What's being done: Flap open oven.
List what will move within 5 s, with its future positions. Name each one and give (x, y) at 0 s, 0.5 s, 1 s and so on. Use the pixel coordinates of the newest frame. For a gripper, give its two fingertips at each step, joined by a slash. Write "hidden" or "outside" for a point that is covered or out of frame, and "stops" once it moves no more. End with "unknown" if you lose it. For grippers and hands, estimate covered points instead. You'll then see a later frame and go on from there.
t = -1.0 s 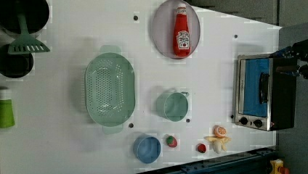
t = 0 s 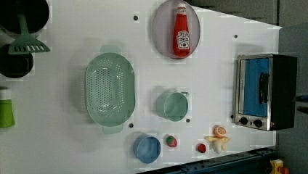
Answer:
blue oven door with black handle: (256, 87) (256, 87) (256, 87) (256, 87) (256, 87) (256, 87) (256, 87) (253, 87) (250, 87) (242, 87) (231, 86)
black robot gripper: (294, 100)/(295, 98) (283, 105)/(285, 103) (294, 97)/(295, 95) (292, 95)/(293, 93) (279, 90)/(281, 88) (267, 91)/(269, 89) (263, 91)/(264, 89) (256, 89)/(257, 86) (249, 86)/(250, 84) (236, 87)/(236, 84) (221, 89)/(221, 86)

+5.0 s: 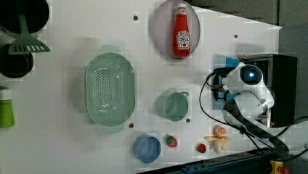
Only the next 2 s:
black robot gripper: (221, 89)/(221, 86) (223, 87)/(224, 83) (240, 80)/(241, 76) (256, 73)/(258, 68) (267, 68)/(269, 63)

